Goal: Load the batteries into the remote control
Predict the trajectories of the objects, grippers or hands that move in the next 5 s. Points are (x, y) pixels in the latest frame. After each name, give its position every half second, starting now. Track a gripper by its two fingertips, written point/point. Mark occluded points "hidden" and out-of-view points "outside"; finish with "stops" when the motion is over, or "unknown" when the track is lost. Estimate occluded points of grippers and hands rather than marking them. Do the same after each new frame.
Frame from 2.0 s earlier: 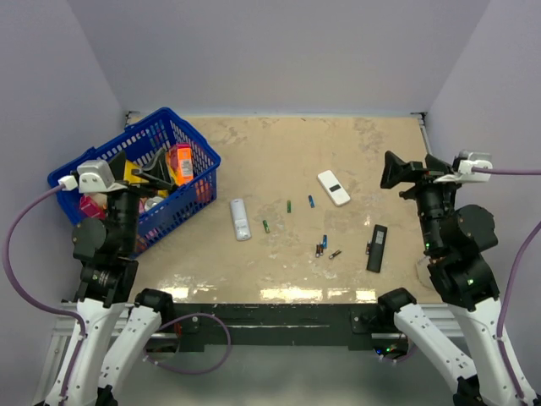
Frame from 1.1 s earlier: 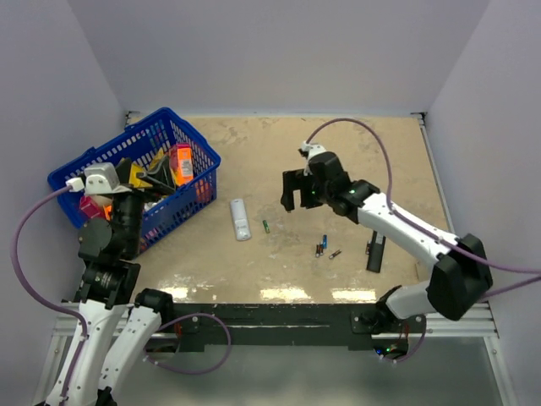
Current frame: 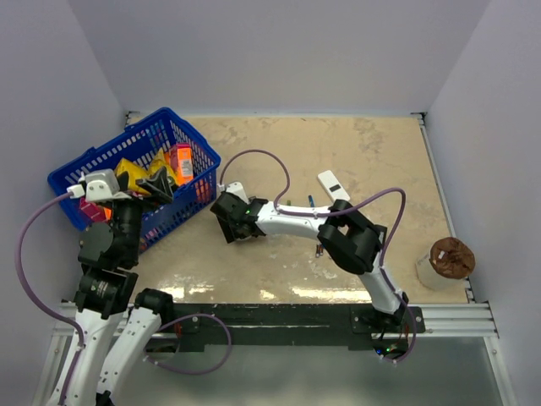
white remote control: (240, 219) hidden (245, 200) (253, 180) (255, 175) (259, 172) (256, 174) (256, 174) (257, 173) (256, 173) (248, 180)
white battery cover: hidden hidden (243, 191) (250, 168) (250, 162) (253, 158) (252, 161) (252, 161) (253, 160) (253, 161) (246, 168)
robot's left gripper: (128, 171)/(163, 166) (135, 171)/(169, 167) (165, 168)/(195, 168) (210, 164)/(229, 177) (241, 178)/(246, 197) (245, 176)/(254, 185) (259, 180)/(266, 184) (259, 180)/(266, 182) (261, 181)/(266, 182) (263, 183)/(266, 184) (248, 189)/(252, 191)
robot's right gripper: (234, 234)/(255, 224) (244, 238)/(255, 233) (248, 221)/(260, 216) (257, 199)/(269, 192) (256, 201)/(267, 191) (260, 196)/(272, 187) (258, 199)/(270, 190) (260, 194)/(273, 186) (258, 196)/(270, 187) (258, 195)/(270, 188) (257, 200)/(286, 188)

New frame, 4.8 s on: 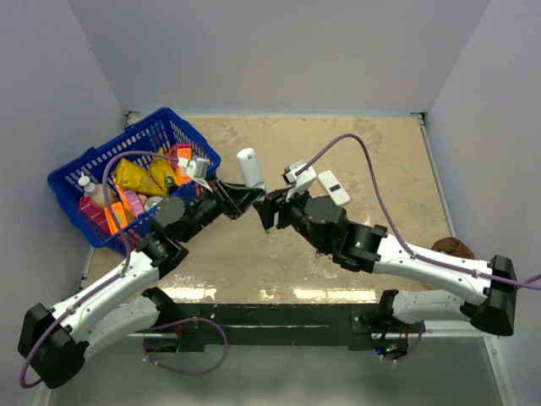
white remote control: (253, 177) (238, 188) (233, 191) (235, 192) (236, 193) (236, 193) (236, 193) (235, 195) (236, 197) (242, 205) (248, 213)
white battery cover: (249, 164) (238, 178) (235, 181) (236, 182) (238, 184) (238, 184) (238, 184) (238, 186) (239, 187) (246, 196) (252, 204)
robot's left gripper: (258, 187)/(261, 188) (239, 196)/(244, 199) (235, 198)/(240, 201) (236, 199)/(241, 202) (237, 201)/(242, 204) (238, 201)/(242, 204) (238, 201)/(242, 204) (236, 202)/(240, 205) (234, 202)/(239, 205) (240, 212)/(244, 215) (247, 223)/(251, 226)
robot's right gripper: (255, 201)/(274, 191) (253, 183)/(281, 181) (244, 171)/(263, 178) (241, 177)/(253, 183) (241, 176)/(250, 181) (242, 177)/(249, 181) (241, 178)/(247, 182) (240, 183)/(244, 185) (247, 186)/(250, 189) (254, 194)/(257, 196) (258, 199)/(260, 201)

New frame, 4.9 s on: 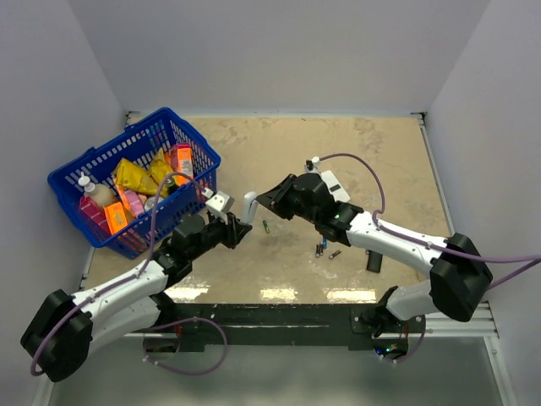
white remote control: (248, 212) (252, 218) (257, 223) (259, 228) (262, 232) (266, 238) (270, 241) (274, 239) (273, 239) (275, 233) (277, 229)
white battery cover: (252, 204) (256, 209) (260, 213) (263, 217) (266, 222) (270, 229) (275, 231) (279, 229) (279, 229) (281, 223) (283, 219)
robot's left gripper: (246, 222)/(251, 225) (252, 231)/(256, 233) (256, 233)/(259, 235) (258, 234)/(262, 235) (260, 239)/(264, 241) (264, 247)/(268, 248) (267, 249)/(271, 251) (271, 247)/(275, 249) (269, 247)/(274, 249) (272, 241)/(276, 243) (274, 239)/(278, 241)
robot's right gripper: (257, 198)/(260, 201) (263, 206)/(266, 208) (265, 206)/(269, 209) (267, 207)/(273, 210) (271, 213)/(277, 215) (277, 221)/(283, 224) (282, 227)/(288, 230) (286, 236)/(294, 239) (287, 232)/(307, 223) (283, 240)/(297, 216) (284, 239)/(297, 211)

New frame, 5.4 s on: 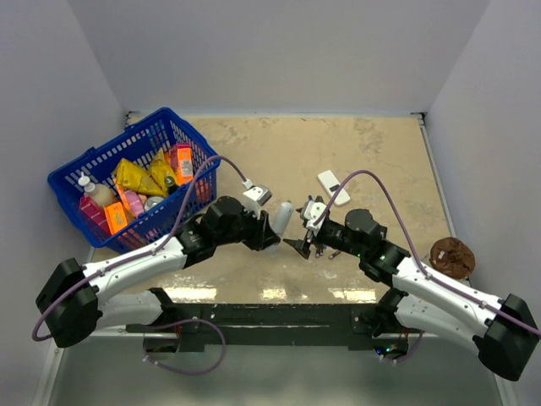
white remote control: (279, 227) (279, 227) (278, 228) (278, 230) (277, 234) (276, 239) (275, 240) (273, 239) (267, 233) (260, 208) (256, 201)
white battery cover: (284, 216) (284, 216) (283, 217) (283, 219) (283, 224) (282, 228) (283, 231) (287, 234) (297, 244) stops
robot's left gripper: (275, 236)/(279, 238) (276, 236)/(279, 239) (276, 237)/(280, 240) (275, 240)/(279, 242) (274, 242)/(278, 245) (272, 247)/(276, 249) (270, 248)/(274, 250) (268, 246)/(272, 249) (263, 242)/(267, 244) (256, 219)/(261, 221) (256, 211)/(261, 212)
robot's right gripper: (283, 239)/(295, 211) (283, 236)/(293, 210) (283, 232)/(291, 210) (281, 234)/(288, 215) (285, 227)/(288, 219) (287, 226)/(287, 225) (289, 228)/(289, 228) (293, 226)/(293, 226) (295, 221)/(295, 221) (295, 211)/(315, 198) (310, 207)/(338, 202)

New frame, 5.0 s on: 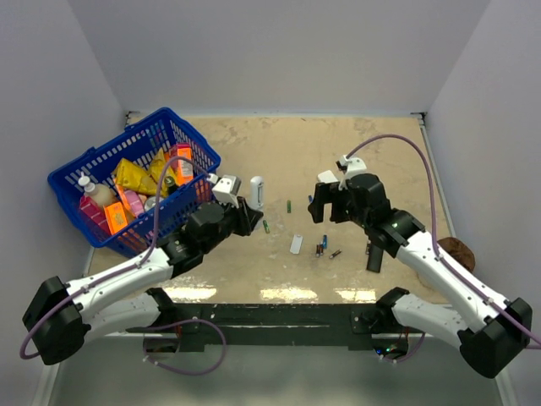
white remote control: (256, 200) (250, 201) (247, 214) (249, 217) (251, 217) (252, 217) (252, 217) (252, 217) (252, 217) (253, 216) (256, 213)
black and copper battery: (321, 250) (321, 250) (321, 250) (321, 250) (321, 250) (321, 249) (321, 249) (321, 248) (321, 236) (317, 223) (306, 203)
blue battery: (325, 241) (325, 241) (325, 241) hidden hidden hidden (333, 242) (339, 242) (344, 241) (348, 240) (348, 240)
robot's left gripper: (256, 211)/(261, 212) (252, 206)/(256, 208) (247, 222)/(251, 225) (252, 226)/(256, 228) (253, 224)/(257, 227) (253, 225)/(257, 227) (253, 225)/(256, 228) (253, 225)/(256, 228) (253, 225)/(257, 228) (254, 224)/(257, 226) (256, 222)/(260, 224)
robot's right gripper: (310, 207)/(338, 202) (313, 218)/(340, 215) (316, 227)/(337, 227) (320, 240)/(327, 240) (321, 243)/(324, 243) (321, 244)/(323, 244) (319, 244)/(323, 244) (322, 243)/(322, 243) (321, 231)/(321, 231) (319, 217)/(320, 217) (307, 192)/(307, 192)

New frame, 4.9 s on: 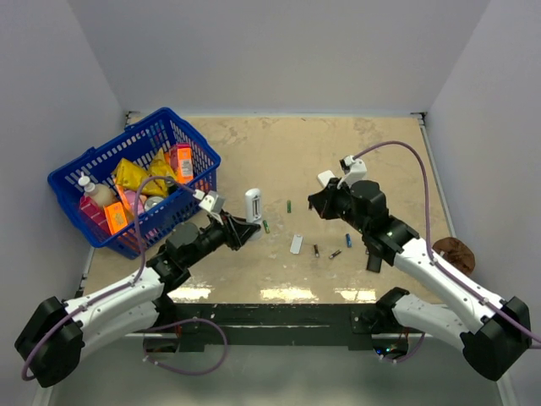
white remote control: (254, 214) (261, 211) (263, 208) stops
black and copper battery: (310, 205) (293, 196) (277, 198) (270, 194) (265, 192) (263, 193) (262, 194) (261, 195) (263, 197) stops
robot's left gripper: (255, 222)/(258, 224) (262, 219)/(265, 222) (265, 217)/(268, 219) (265, 214)/(268, 216) stops
robot's right gripper: (311, 197)/(311, 197) (293, 190)/(293, 190) (277, 192)/(277, 192) (269, 188)/(269, 188) (265, 187)/(266, 187) (265, 186)/(266, 186) (264, 189)/(264, 189) (262, 189)/(262, 189) (263, 192)/(263, 192) (267, 191)/(268, 191) (267, 192)/(269, 192)

